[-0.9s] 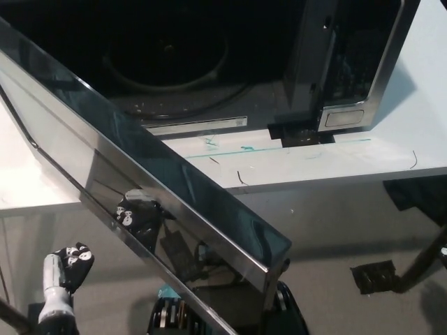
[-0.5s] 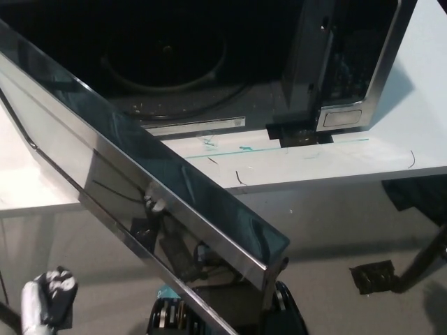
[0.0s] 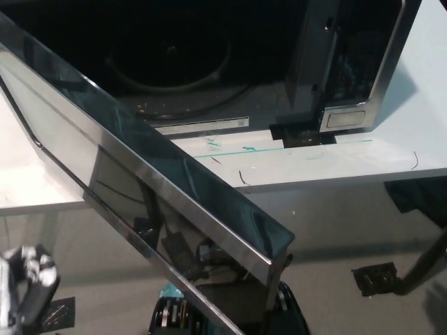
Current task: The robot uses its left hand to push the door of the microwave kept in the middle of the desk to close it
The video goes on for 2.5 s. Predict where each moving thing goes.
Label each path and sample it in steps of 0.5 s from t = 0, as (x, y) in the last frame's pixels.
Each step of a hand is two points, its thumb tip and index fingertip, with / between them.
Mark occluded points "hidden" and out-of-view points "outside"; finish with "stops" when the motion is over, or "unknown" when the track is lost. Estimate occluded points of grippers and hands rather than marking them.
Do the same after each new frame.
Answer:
black and silver microwave door: (138, 177) (140, 175) (156, 144) (177, 91) (171, 71) (171, 71)
left robot hand: (40, 248)/(32, 276) (142, 188)/(121, 211) (176, 152)/(153, 178) (192, 71)/(172, 96) (198, 39)/(176, 64) (175, 80)/(154, 104)

